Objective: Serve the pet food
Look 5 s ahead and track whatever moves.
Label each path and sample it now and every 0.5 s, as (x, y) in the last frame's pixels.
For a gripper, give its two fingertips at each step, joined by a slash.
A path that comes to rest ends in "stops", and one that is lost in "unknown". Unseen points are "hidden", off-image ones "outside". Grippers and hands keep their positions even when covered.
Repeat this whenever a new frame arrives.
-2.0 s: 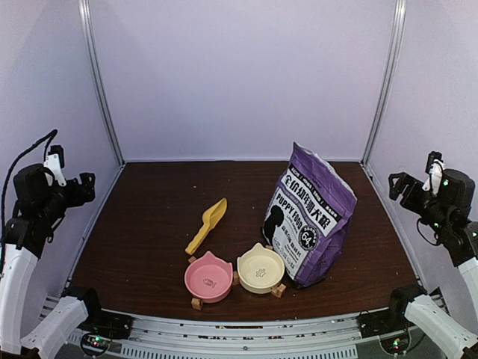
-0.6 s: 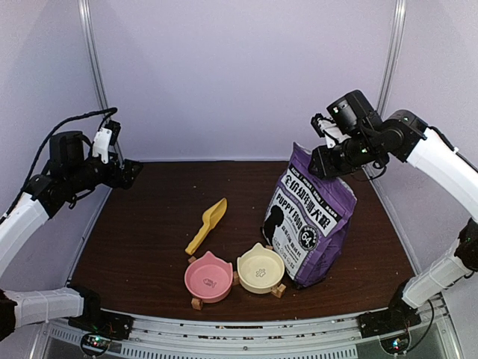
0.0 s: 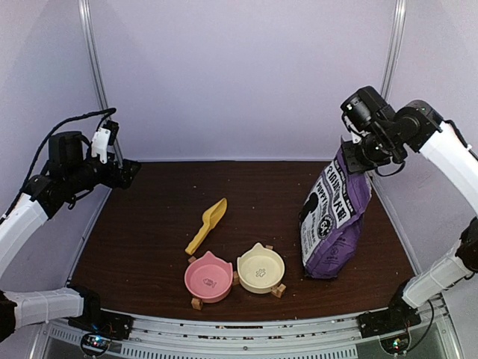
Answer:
purple pet food bag: (335, 215) (360, 221) (314, 232) (306, 232) (308, 231) stops
robot's left gripper: (115, 156)/(140, 165) (113, 157)/(139, 165) (144, 171)/(167, 172) (206, 183)/(224, 175) (241, 189)/(254, 180) (251, 186)/(261, 180) (256, 187)/(263, 183) (257, 189)/(264, 185) (259, 189)/(265, 186) (262, 190)/(268, 187) (261, 195)/(268, 192)
robot's right gripper: (353, 160)/(354, 160) (334, 189)/(334, 189) (270, 201)/(270, 201) (255, 203)/(261, 204) (265, 199)/(282, 200) (273, 192)/(295, 193) (271, 191)/(283, 191) (271, 196)/(278, 195) (272, 197)/(277, 197) (269, 200)/(273, 200) (272, 197)/(272, 197)

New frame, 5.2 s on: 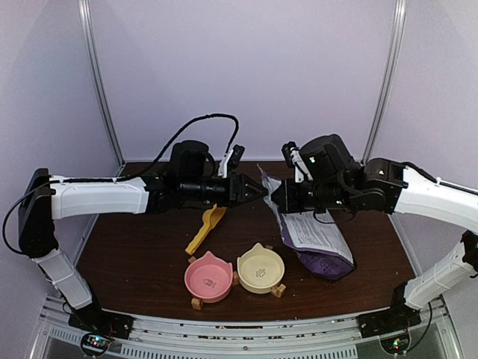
robot's left gripper: (260, 196)/(267, 193) (264, 197)/(270, 195) (275, 197)/(275, 197) stops
robot's right gripper: (274, 196)/(274, 196) (276, 196)/(276, 196) (280, 197)/(280, 197) (277, 196)/(286, 195) (279, 197)/(285, 196) (282, 198)/(288, 197) (284, 197)/(285, 197) stops

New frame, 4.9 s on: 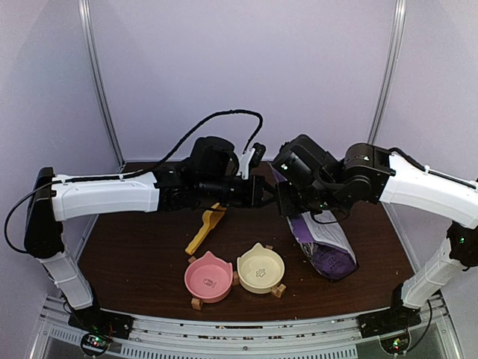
purple pet food bag: (316, 227) (316, 227) (316, 227) (316, 227) (316, 227) (311, 226) (306, 224) (299, 222) (289, 215) (283, 193) (279, 190)
robot's left gripper: (278, 196)/(278, 196) (277, 196)/(278, 196) (277, 196)/(277, 196) (276, 197)/(277, 196) (277, 197)/(277, 197) (272, 201)/(272, 201) (253, 201)/(254, 201) (250, 194)/(250, 194) (255, 176)/(255, 176) (250, 136)/(250, 136) (240, 127)/(250, 126)
robot's right gripper: (286, 196)/(286, 196) (286, 196)/(286, 196) (286, 196)/(286, 196) (287, 197)/(287, 197) (288, 197)/(288, 197) (291, 195)/(291, 195) (303, 189)/(303, 189) (308, 185)/(308, 185) (321, 167)/(321, 167) (305, 136)/(305, 136) (298, 138)/(305, 138)

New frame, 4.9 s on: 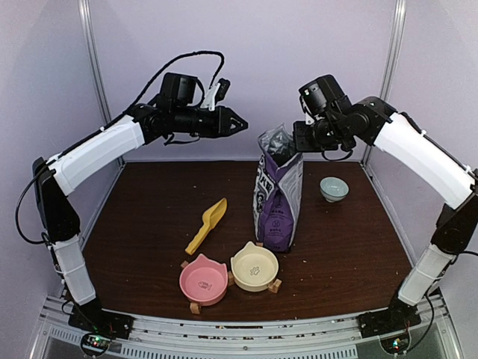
yellow plastic scoop: (208, 223) (208, 223) (208, 223) (208, 223) (208, 223) (208, 213) (212, 161) (236, 110) (242, 97) (241, 89) (239, 86)
robot's left gripper: (241, 128)/(248, 127) (204, 151)/(225, 152) (194, 222)/(212, 225) (196, 231)/(209, 233) (198, 234)/(208, 236) (201, 230)/(208, 231) (206, 182)/(211, 181) (238, 133)/(241, 131) (248, 125)/(249, 123) (247, 118)/(247, 116) (246, 116)/(245, 114)
robot's right gripper: (301, 141)/(302, 140) (296, 126)/(319, 128) (308, 159)/(332, 163) (308, 168)/(330, 172) (307, 168)/(329, 172) (309, 166)/(330, 171) (298, 155)/(318, 157) (254, 174)/(274, 169) (234, 164)/(247, 161) (233, 149)/(238, 148) (227, 150)/(230, 150)

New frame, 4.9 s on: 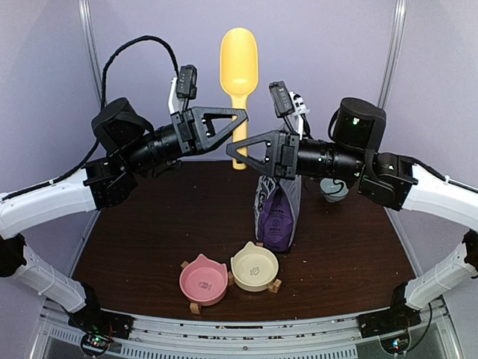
yellow plastic scoop: (239, 85) (239, 91) (244, 113) (234, 176) (225, 215) (222, 218) (222, 223) (224, 227) (228, 210) (228, 198) (229, 195)
robot's left gripper: (246, 116)/(245, 114) (246, 121)/(245, 117) (204, 130)/(209, 126) (185, 144)/(196, 152) (186, 169)/(188, 177) (192, 188)/(192, 193) (193, 191)/(193, 193) (191, 198)/(191, 199) (191, 195)/(191, 195) (186, 186)/(186, 186) (184, 178)/(184, 178)
robot's right gripper: (228, 148)/(231, 148) (227, 153)/(229, 153) (240, 169)/(243, 168) (252, 236)/(255, 232) (258, 271)/(260, 266) (257, 271)/(259, 266) (257, 274)/(259, 269) (259, 267)/(266, 250) (271, 217)/(280, 212) (267, 200)/(272, 201) (267, 202)/(269, 204)

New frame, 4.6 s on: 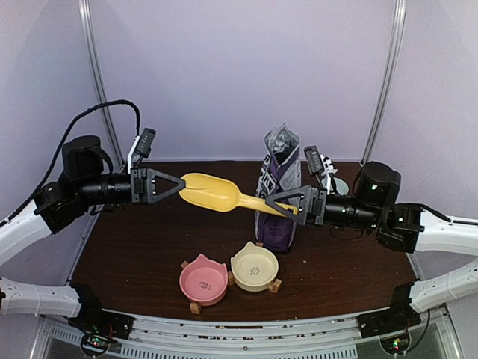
purple pet food bag: (279, 190) (279, 190) (279, 190) (279, 190) (279, 190) (279, 190) (279, 190) (278, 190) (261, 187) (213, 180) (195, 196)
yellow plastic scoop: (227, 196) (229, 194) (231, 193) (232, 192) (233, 192) (241, 188) (293, 140) (334, 127) (341, 138) (337, 144) (309, 160)
robot's left gripper: (184, 184)/(184, 184) (187, 179)/(187, 179) (193, 183)/(193, 182) (194, 183)/(194, 183) (194, 184)/(195, 184) (194, 186)/(199, 184) (227, 143)/(243, 139) (256, 151)/(277, 147) (263, 152)/(263, 152) (205, 136)/(205, 136) (203, 161)/(203, 161)
robot's right gripper: (267, 199)/(272, 200) (266, 203)/(268, 204) (264, 204)/(265, 204) (263, 203)/(264, 204) (264, 200)/(266, 201) (267, 196)/(268, 197) (329, 134)/(332, 136) (352, 139)/(357, 140) (359, 148)/(364, 149) (354, 153)/(359, 155) (334, 159)/(339, 160)

